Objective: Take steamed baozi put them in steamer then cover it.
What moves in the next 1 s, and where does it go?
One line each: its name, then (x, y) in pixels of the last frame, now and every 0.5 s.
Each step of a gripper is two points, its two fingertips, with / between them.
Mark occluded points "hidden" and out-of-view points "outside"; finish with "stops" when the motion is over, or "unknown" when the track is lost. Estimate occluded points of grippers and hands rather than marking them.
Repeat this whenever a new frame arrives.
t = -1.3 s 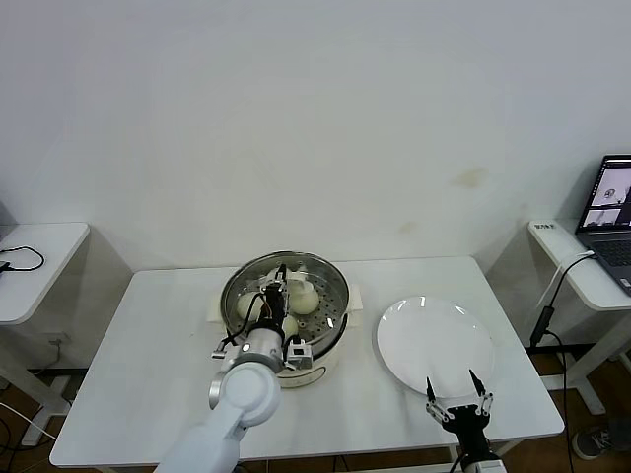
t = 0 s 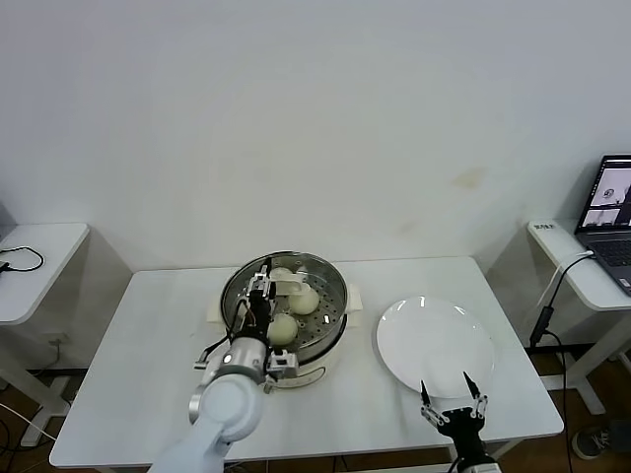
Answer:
robot's left gripper: (270, 260)/(274, 278) (251, 278)/(273, 308) (168, 321)/(218, 333)

